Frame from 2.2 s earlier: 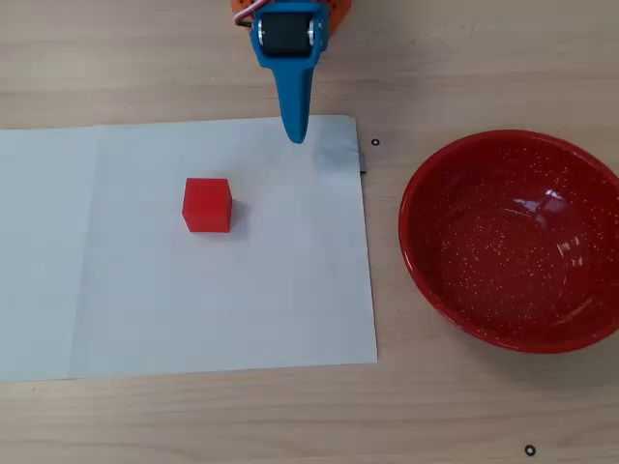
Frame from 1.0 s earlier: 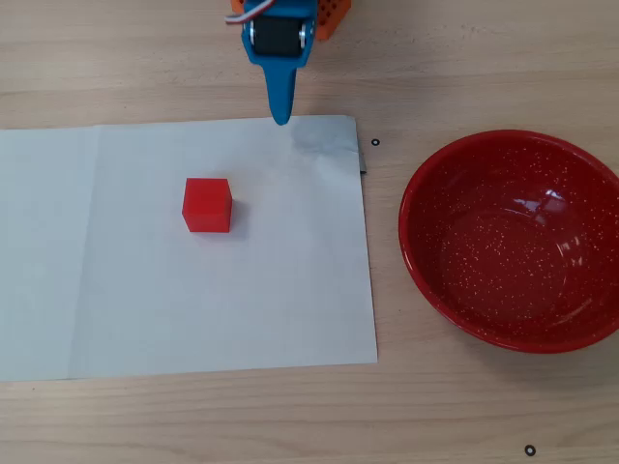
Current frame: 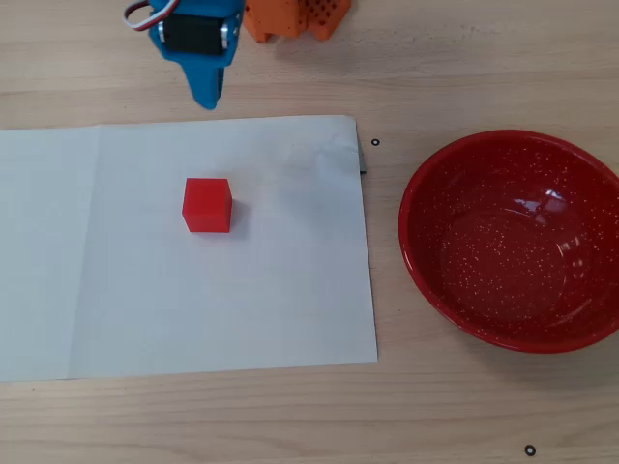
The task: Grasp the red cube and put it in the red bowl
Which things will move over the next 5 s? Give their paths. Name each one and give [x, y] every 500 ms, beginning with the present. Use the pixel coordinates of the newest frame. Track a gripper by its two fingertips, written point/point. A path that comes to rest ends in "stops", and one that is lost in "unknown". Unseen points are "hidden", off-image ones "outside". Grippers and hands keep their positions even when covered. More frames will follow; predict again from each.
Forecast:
red cube: [207, 205] [207, 205] [207, 205] [207, 205] [207, 205] [207, 205] [207, 205] [207, 205] [207, 205] [207, 204] [198, 186]
blue gripper: [208, 108]/[215, 97] [200, 163]/[203, 117] [192, 218]/[192, 138] [196, 253]/[192, 164] [203, 265]/[197, 181] [199, 276]/[194, 188] [197, 278]/[193, 188] [221, 276]/[207, 188] [223, 272]/[208, 187] [215, 241]/[206, 187] [203, 217]/[197, 171]

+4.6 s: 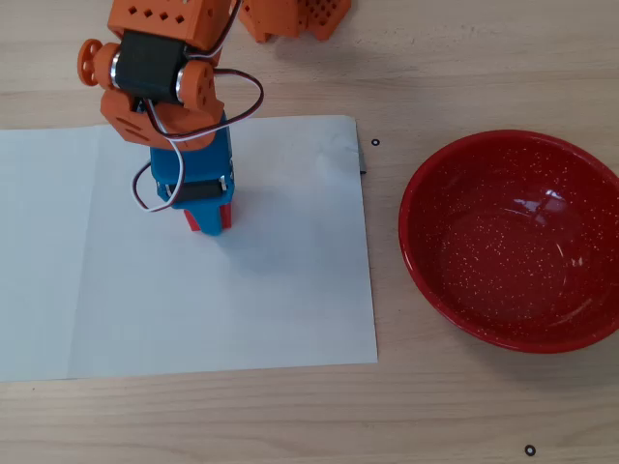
red cube: [207, 204] [195, 182] [307, 166] [419, 151] [531, 135] [531, 241] [529, 283] stops
blue gripper: [213, 234]/[206, 188] [200, 213]/[194, 166] [320, 198]/[301, 149] [441, 182]/[408, 131] [561, 167]/[516, 114] [563, 210]/[500, 150] [516, 163]/[471, 121] [437, 56]/[431, 49] [362, 87]/[359, 81] [315, 125]/[314, 118] [315, 144]/[314, 136]

